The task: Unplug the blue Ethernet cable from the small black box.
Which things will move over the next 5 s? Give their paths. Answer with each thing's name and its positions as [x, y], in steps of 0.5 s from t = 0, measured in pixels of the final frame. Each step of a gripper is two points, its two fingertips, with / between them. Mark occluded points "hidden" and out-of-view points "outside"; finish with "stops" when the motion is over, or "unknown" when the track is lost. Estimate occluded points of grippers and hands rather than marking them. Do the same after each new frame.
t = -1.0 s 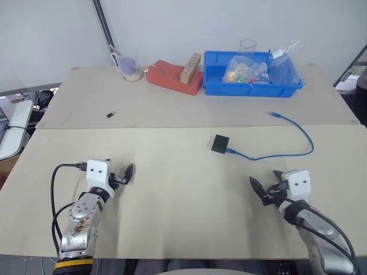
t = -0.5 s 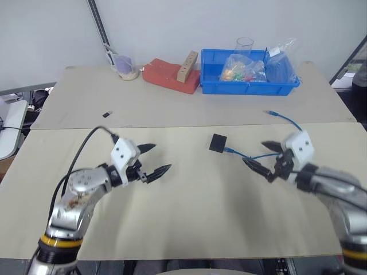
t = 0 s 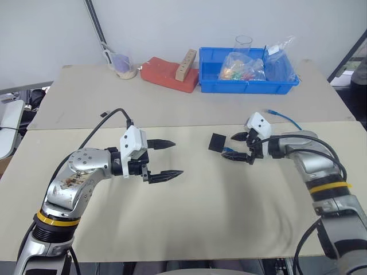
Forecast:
small black box: [217, 143] [216, 141] [206, 124] [191, 128] [190, 132] [194, 140] [196, 140] [198, 142] [198, 148] stops
blue Ethernet cable: [274, 139] [272, 138] [263, 126] [252, 128] [252, 128] [253, 131] [253, 132] [254, 136] [255, 141] stops
left gripper: [183, 171]/[176, 144] [183, 176]/[175, 148] [185, 149]/[175, 135] [198, 139]/[191, 127] [194, 136]/[192, 132] [197, 146]/[194, 139] [198, 146]/[196, 139] [199, 148]/[197, 140] [199, 153]/[197, 145] stops
right gripper: [221, 155]/[231, 138] [223, 151]/[225, 147] [217, 131]/[218, 127] [205, 135]/[205, 129] [201, 143]/[202, 127] [207, 145]/[209, 133] [206, 151]/[208, 140] [206, 153]/[210, 146] [207, 157]/[209, 149] [207, 160]/[208, 151] [208, 161]/[210, 154]

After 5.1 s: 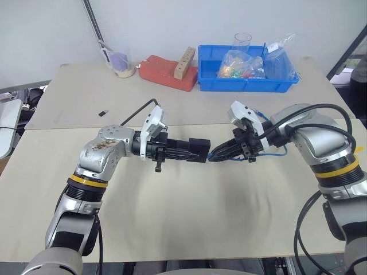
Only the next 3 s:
small black box: [199, 150] [195, 151] [178, 149] [173, 137] [169, 136] [166, 135] [166, 133]
blue Ethernet cable: [255, 142] [258, 143] [271, 148] stops
left gripper: [200, 155]/[198, 147] [196, 156]/[194, 148] [181, 154]/[179, 147] [175, 144]/[172, 137] [166, 151]/[158, 139] [156, 158]/[144, 142] [144, 160]/[131, 140]
right gripper: [208, 160]/[210, 154] [213, 162]/[215, 156] [232, 167]/[235, 158] [227, 166]/[234, 143] [229, 162]/[240, 140] [231, 158]/[245, 138] [239, 157]/[253, 137]

